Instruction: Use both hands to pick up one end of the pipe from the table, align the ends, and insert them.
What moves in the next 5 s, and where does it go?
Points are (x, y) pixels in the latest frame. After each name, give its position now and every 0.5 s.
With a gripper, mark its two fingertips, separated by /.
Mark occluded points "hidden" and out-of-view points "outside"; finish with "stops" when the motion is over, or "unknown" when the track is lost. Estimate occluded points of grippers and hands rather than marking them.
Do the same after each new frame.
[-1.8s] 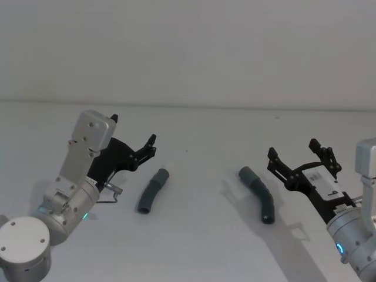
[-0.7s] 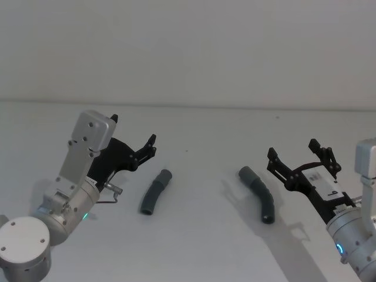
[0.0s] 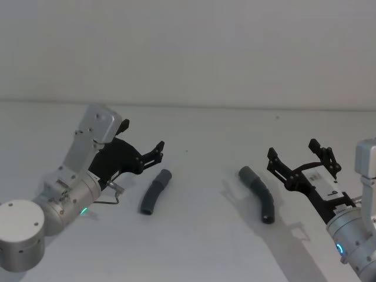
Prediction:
left gripper: (128, 120)/(163, 142) (137, 135)/(169, 157) (142, 149)/(171, 171) (143, 153)/(171, 176) (143, 158)/(170, 180) (144, 163)/(170, 185) (144, 169)/(169, 190) (147, 172)/(165, 188) (151, 175)/(161, 184) stops
right gripper: (271, 147)/(313, 139) (271, 147)/(313, 139) (271, 145)/(313, 137) (271, 145)/(313, 137) (271, 145)/(313, 136) (271, 146)/(313, 137) (271, 147)/(313, 139) (271, 147)/(313, 139) (270, 148)/(311, 138) (264, 152)/(301, 139) (257, 168)/(289, 151)

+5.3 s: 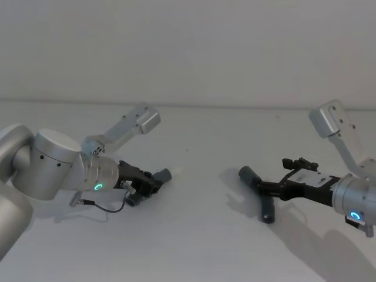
gray hose with white connector: (150, 186) (150, 186) (150, 186) (150, 186) (150, 185) (150, 183) (150, 183) (151, 182) (155, 174) (161, 163) (166, 151)
gray corrugated hose: (260, 192) (260, 192) (260, 192) (260, 192) (259, 191) (258, 190) (258, 191) (259, 190) (261, 185) (264, 178) (267, 172)
left gripper: (151, 175)/(161, 184) (151, 175)/(161, 184) (151, 175)/(161, 184) (151, 175)/(161, 184) (151, 174)/(161, 183) (151, 172)/(161, 182) (151, 172)/(162, 181) (152, 171)/(162, 180) (156, 164)/(165, 174) (161, 152)/(169, 165) (167, 141)/(174, 155)
right gripper: (253, 179)/(283, 160) (258, 190)/(283, 166) (251, 193)/(278, 172) (245, 196)/(273, 176) (244, 196)/(269, 179) (247, 194)/(265, 181) (249, 191)/(262, 182) (251, 188)/(261, 181) (254, 184)/(263, 175) (258, 180)/(266, 169) (262, 176)/(269, 162)

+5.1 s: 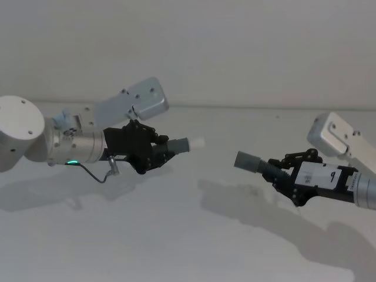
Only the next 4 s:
gray hose with white connector: (167, 149) (170, 153) (173, 158) (177, 161) (178, 162) (178, 163) stops
gray corrugated hose: (267, 170) (259, 178) (253, 178) (250, 177) (251, 176) (251, 175) (251, 172) (250, 170) (247, 167)
left gripper: (168, 139)/(175, 153) (171, 142)/(176, 159) (175, 146)/(179, 163) (179, 149)/(183, 167) (180, 151)/(184, 168) (181, 152)/(184, 169) stops
right gripper: (263, 176)/(270, 161) (256, 184)/(260, 168) (250, 185)/(253, 168) (248, 184)/(251, 168) (248, 183)/(251, 166) (248, 181)/(251, 165) (247, 179)/(251, 162) (247, 176)/(250, 160) (244, 174)/(247, 157)

